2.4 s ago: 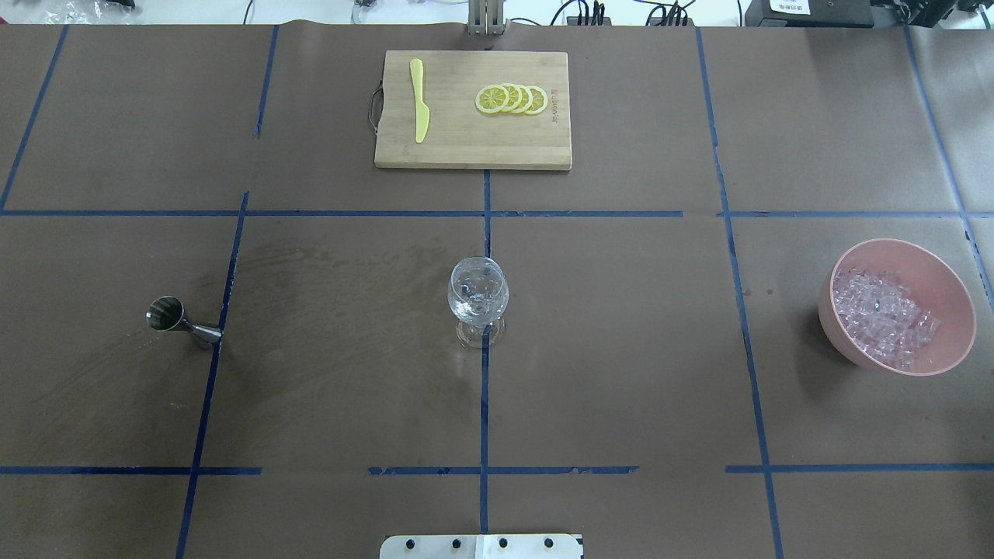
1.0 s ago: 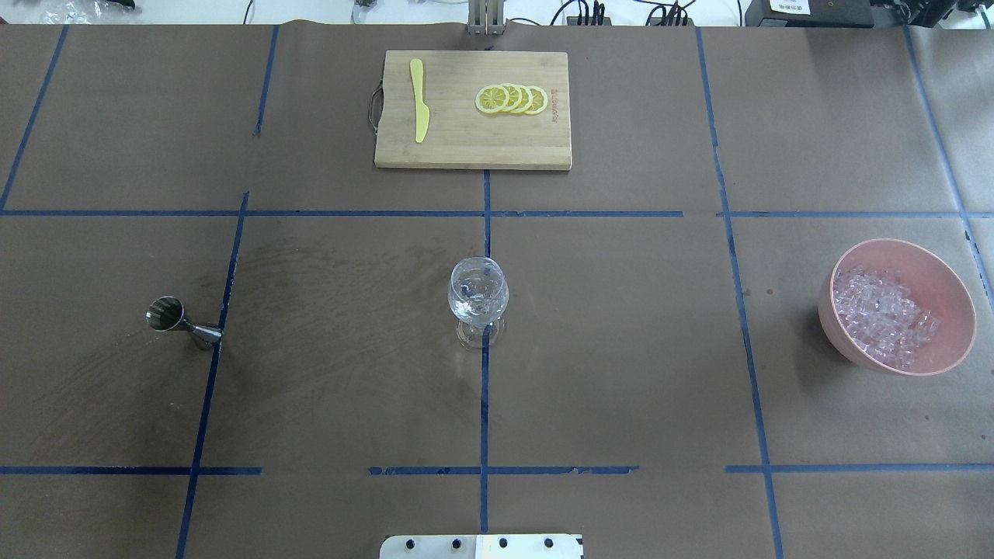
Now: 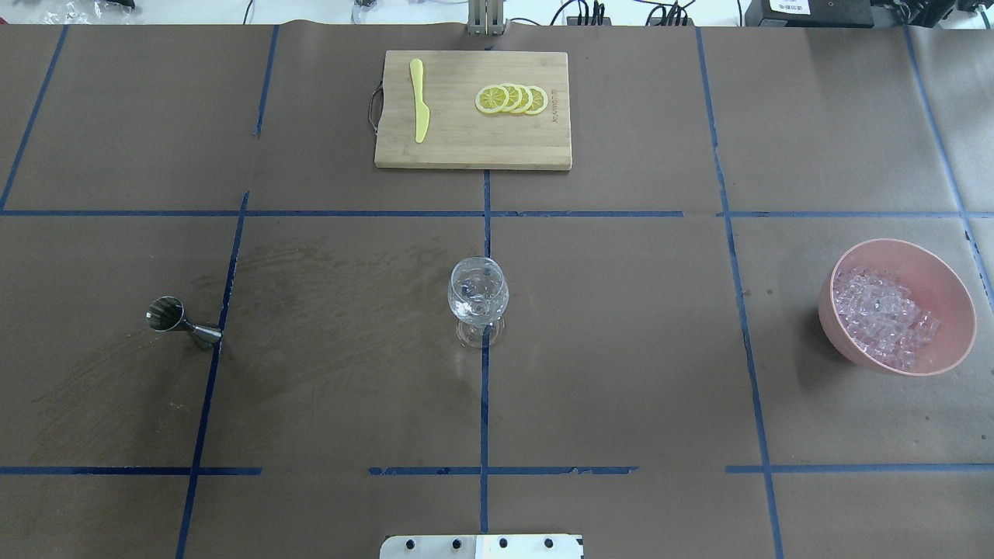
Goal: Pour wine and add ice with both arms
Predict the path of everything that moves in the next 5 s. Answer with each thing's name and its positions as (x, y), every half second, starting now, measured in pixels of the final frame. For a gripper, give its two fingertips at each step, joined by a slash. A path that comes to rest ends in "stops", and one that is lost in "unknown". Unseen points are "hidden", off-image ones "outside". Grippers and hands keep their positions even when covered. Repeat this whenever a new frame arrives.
robot's left gripper: outside outside/(39, 164) (78, 189)/(136, 212) (116, 241)/(178, 259) (132, 281)/(193, 297) (149, 301)/(209, 317) (173, 309)/(229, 323) (180, 308)/(220, 317) (173, 306)/(213, 314) (172, 311)/(212, 319) (174, 317)/(211, 324)

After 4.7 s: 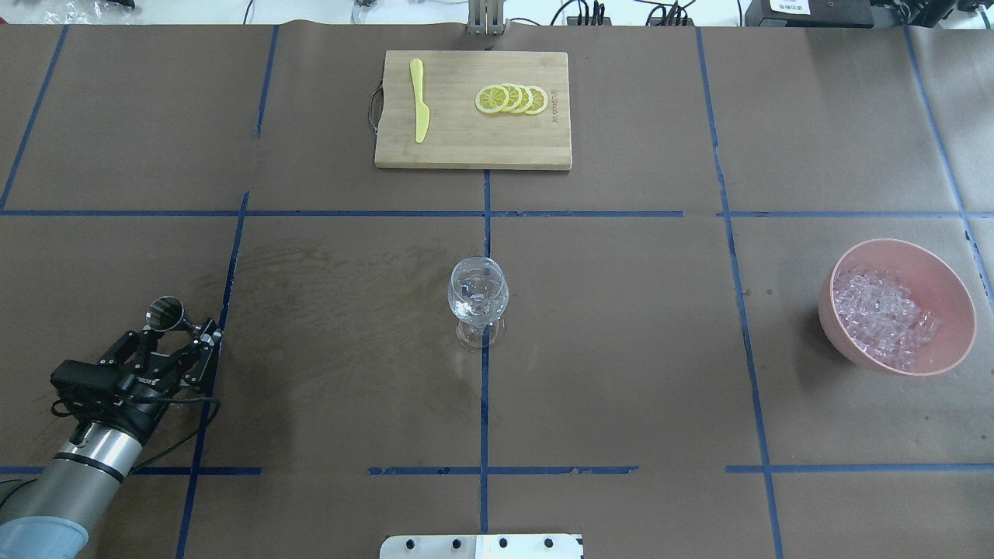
steel jigger: (183, 321) (183, 321) (183, 321) (183, 321) (182, 320) (178, 316) (185, 313) (201, 311) (239, 297) (281, 282) (283, 244)
robot's left gripper: (173, 314)/(213, 322) (177, 318)/(210, 325) (183, 319)/(205, 323) (184, 321)/(207, 326) (187, 320)/(202, 323) (183, 316)/(196, 318) (182, 307)/(195, 311) (205, 305)/(218, 312) (266, 298)/(279, 305) (294, 279)/(308, 285) (283, 242)/(297, 248)

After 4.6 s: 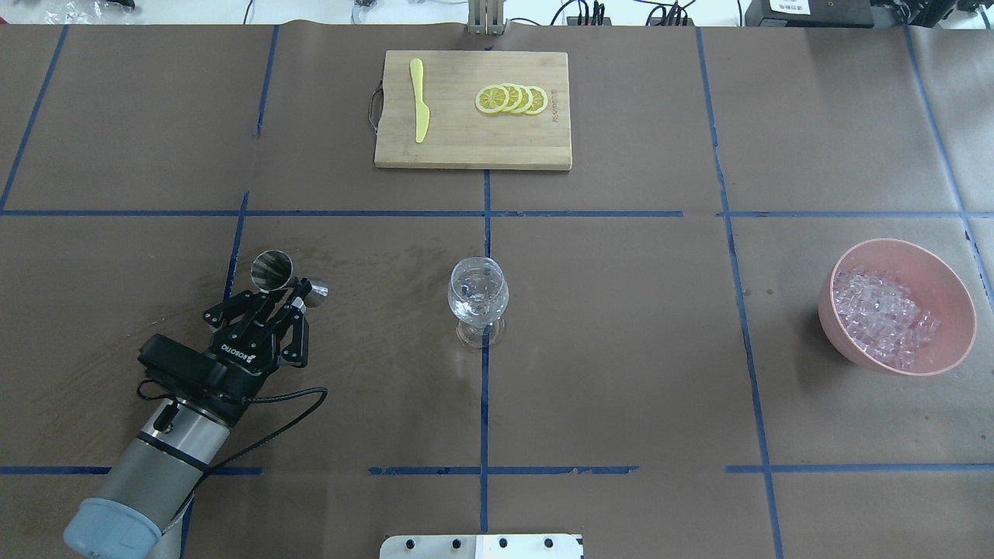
steel jigger: (287, 279) (282, 238) (299, 211) (334, 197) (366, 204) (404, 227) (431, 237) (434, 240) (428, 240) (419, 238) (415, 237)
robot's left gripper: (293, 273)/(306, 279) (284, 237)/(298, 242) (300, 200)/(314, 205) (337, 196)/(352, 202) (361, 200)/(375, 207) (400, 228)/(414, 237) (414, 230)/(427, 240) (419, 229)/(430, 240) (417, 227)/(426, 238) (410, 221)/(417, 232) (406, 219)/(410, 230)

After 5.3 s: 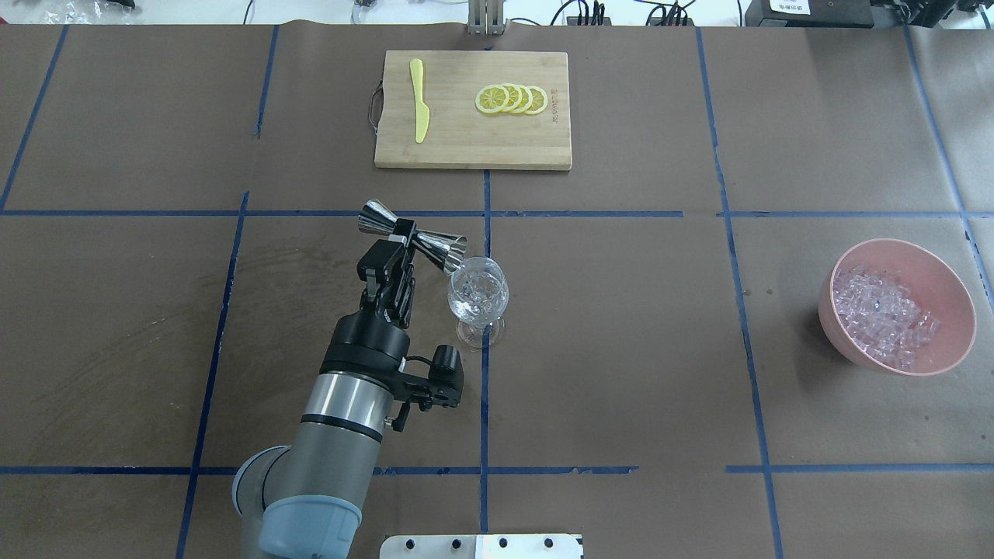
steel jigger: (415, 238) (416, 249) (413, 250) (410, 245) (386, 241) (342, 252) (292, 269) (228, 285) (180, 287) (150, 283) (151, 264)
robot's left gripper: (408, 222)/(411, 232) (411, 233)/(413, 243) (409, 234)/(411, 244) (404, 228)/(411, 238) (375, 218)/(386, 229) (343, 230)/(355, 241) (281, 248)/(294, 259) (224, 265)/(239, 277) (184, 278)/(199, 289) (162, 279)/(176, 287) (156, 260)/(171, 266)

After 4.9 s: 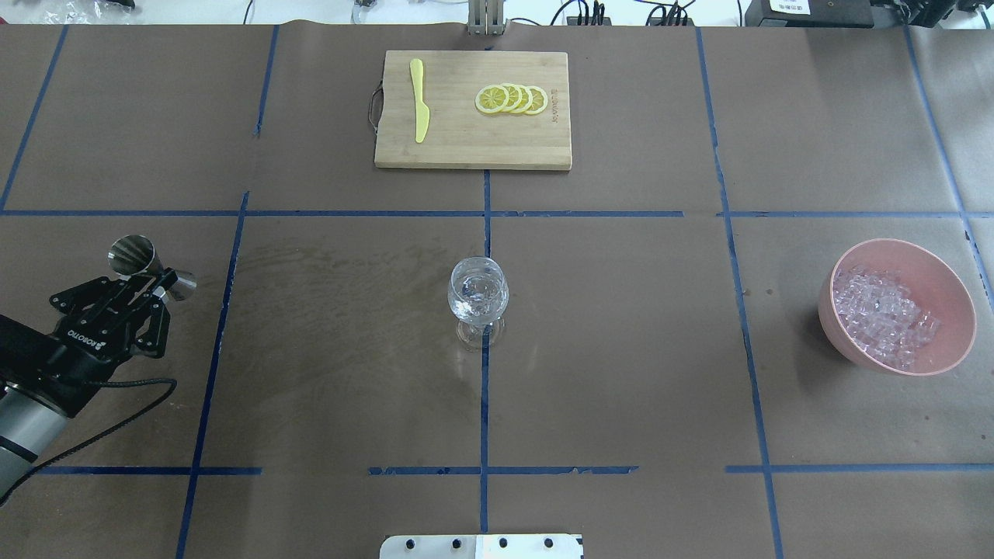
steel jigger: (149, 267) (155, 258) (165, 261) (162, 262) (160, 264) (175, 284) (181, 292) (183, 295) stops
robot's left gripper: (158, 265)/(172, 272) (167, 259)/(180, 263) (173, 262)/(185, 265) (162, 256)/(175, 259) (166, 264)/(179, 267) (182, 285)/(194, 288) (186, 293)/(198, 296) (187, 296)/(200, 299) (188, 296)/(200, 299) (186, 297)/(201, 300) (161, 296)/(212, 308)

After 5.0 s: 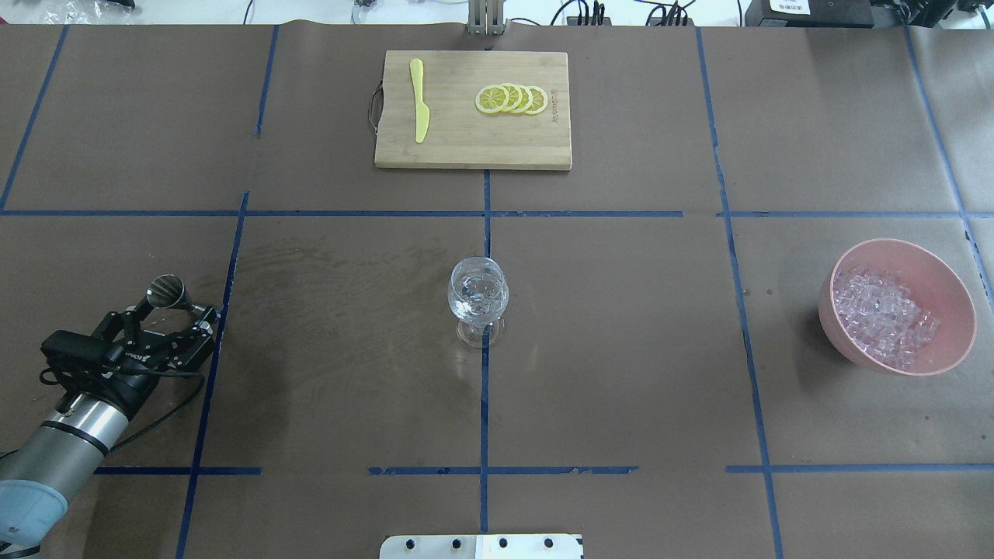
robot's left gripper: (161, 296)/(212, 308) (152, 284)/(210, 296) (132, 254)/(192, 271) (89, 163)/(152, 189) (35, 88)/(99, 115) outside outside outside outside outside outside
robot's right gripper: outside outside outside outside outside outside outside (966, 264)/outside (901, 293)/(963, 281) (884, 308)/(942, 299) (880, 306)/(923, 299)

